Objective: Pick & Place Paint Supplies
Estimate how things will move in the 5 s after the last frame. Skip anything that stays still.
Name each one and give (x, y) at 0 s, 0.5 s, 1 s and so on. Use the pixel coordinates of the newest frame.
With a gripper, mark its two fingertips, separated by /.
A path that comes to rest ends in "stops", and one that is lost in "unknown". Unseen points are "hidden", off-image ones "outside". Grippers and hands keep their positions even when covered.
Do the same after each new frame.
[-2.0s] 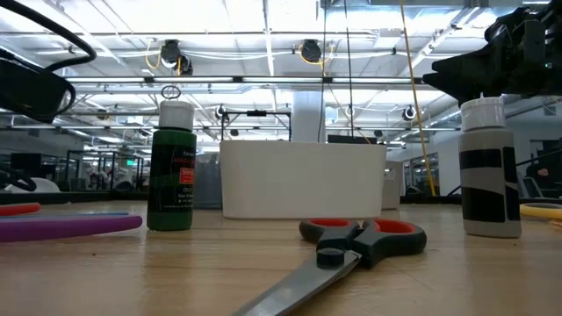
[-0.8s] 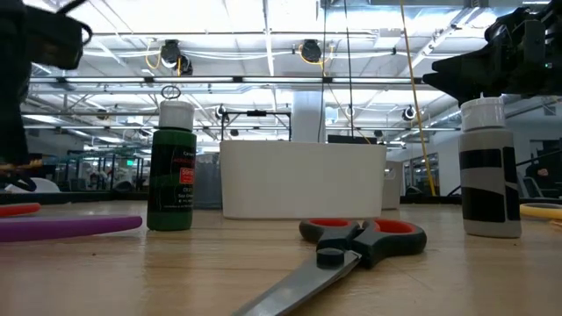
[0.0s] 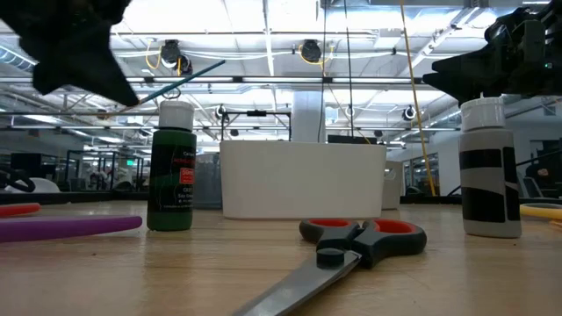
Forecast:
blue paintbrush with gold ferrule: (163, 90) (176, 88) (146, 133) (128, 158) (127, 164) (133, 179) (140, 197) (152, 208) (157, 209) stops
robot's left gripper: (139, 102)/(139, 102) (150, 109)/(150, 109) (115, 162)/(115, 162) (93, 186)/(93, 186) (86, 191)/(86, 191) (90, 202)/(90, 202) (87, 203)/(87, 203) (107, 208)/(107, 208) (103, 214)/(103, 213) (104, 214)/(105, 213) (101, 227)/(101, 227)

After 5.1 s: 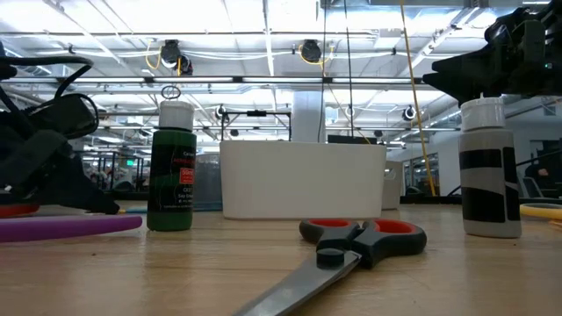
blue paintbrush with gold ferrule: (162, 210) (158, 209) (147, 192) (159, 207) (164, 212) (166, 212) (167, 212) (168, 212) (138, 192) (155, 150) (187, 103)
white plastic tub: (303, 180) (303, 180) (303, 180) (303, 180) (303, 180) (303, 180) (303, 180) (355, 180) (368, 180) stops
robot's left gripper: (101, 228)/(101, 228) (100, 221)/(100, 221) (108, 188)/(108, 188) (126, 149)/(126, 149) (130, 154)/(131, 150) (148, 196)/(150, 192) (141, 230)/(143, 232) (129, 237)/(129, 237) (123, 190)/(123, 190) (140, 140)/(140, 140) (189, 100)/(189, 100)

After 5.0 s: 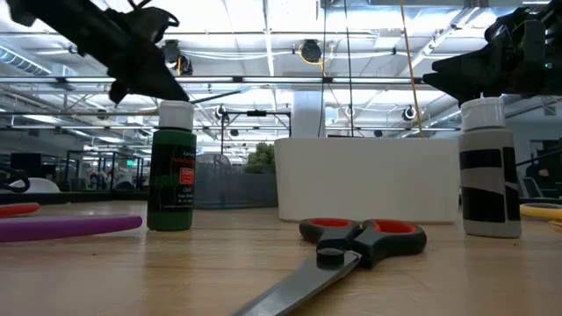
blue paintbrush with gold ferrule: (187, 103) (204, 120) (218, 148) hidden hidden hidden hidden hidden hidden hidden hidden
robot's left gripper: (189, 100)/(189, 100) (210, 113)/(210, 113) (221, 152)/(221, 152) (218, 175)/(218, 175) (215, 179)/(221, 177) (220, 113)/(228, 104) (191, 31)/(188, 11) (155, 47)/(152, 32) (144, 52)/(141, 38) (141, 62)/(142, 52) (140, 64)/(143, 54)
robot's right gripper: (434, 84)/(426, 94) (434, 84)/(426, 94) (434, 84)/(426, 94) (434, 84)/(426, 94) (434, 84)/(426, 94) (434, 84)/(426, 94) (434, 84)/(426, 94) (434, 76)/(426, 87) (457, 6)/(439, 32) (437, 36)/(427, 62) outside

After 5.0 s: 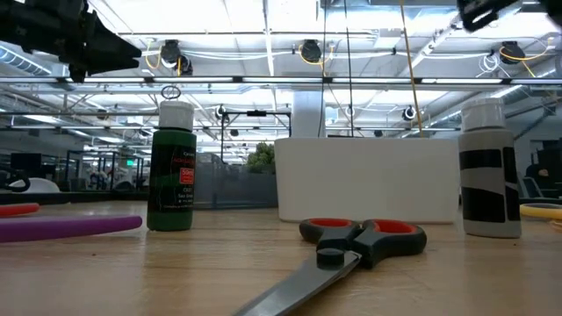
thin blue paintbrush: hidden hidden hidden hidden hidden hidden hidden (381, 33) (363, 31) (348, 33) (347, 28)
robot's left gripper: (140, 64)/(143, 54) (141, 63)/(143, 53) (141, 63)/(143, 53) (141, 63)/(143, 53) (141, 63)/(143, 53) (141, 63)/(143, 53) (141, 63)/(143, 53) (144, 45)/(144, 35) (183, 22)/(182, 4) (276, 24)/outside (338, 21)/outside

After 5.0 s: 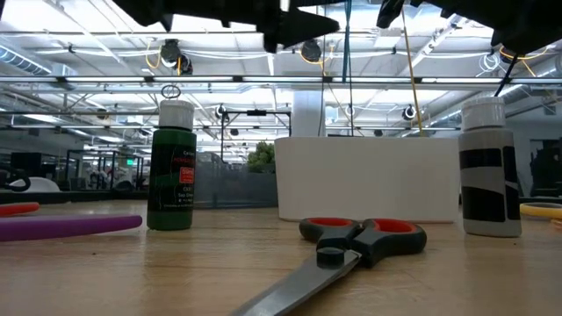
thin blue paintbrush: (347, 28) (347, 28) (335, 20) (281, 9) (206, 13) (191, 18) (188, 13) hidden hidden hidden hidden
robot's left gripper: (338, 21)/outside (355, 29)/(369, 4) (361, 19)/(361, 17) outside (212, 8)/(212, 7) (202, 13)/(202, 12) (202, 10)/(202, 9) outside outside outside outside
robot's right gripper: outside outside outside outside (394, 11)/(386, 22) (412, 45)/(409, 52) (426, 50)/(423, 54) stops

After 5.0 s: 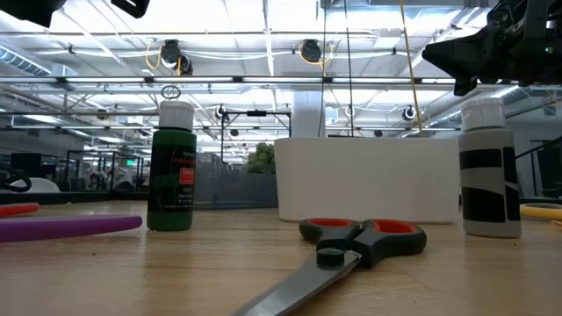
thin blue paintbrush: hidden hidden (208, 75) (221, 112) (232, 142) hidden hidden hidden hidden hidden hidden
robot's left gripper: outside outside (222, 91)/(223, 90) (226, 143)/(228, 142) (226, 160)/(231, 158) (226, 160)/(232, 158) (235, 153)/(241, 151) (238, 153)/(252, 142) stops
robot's right gripper: (427, 51)/(425, 54) (427, 51)/(425, 54) (425, 55)/(423, 58) (425, 57)/(423, 60) (425, 57)/(423, 60) (424, 59)/(422, 62) (429, 35)/(425, 42) (500, 66)/(460, 83) (560, 174)/(518, 177) outside/(547, 224) outside/(560, 226)

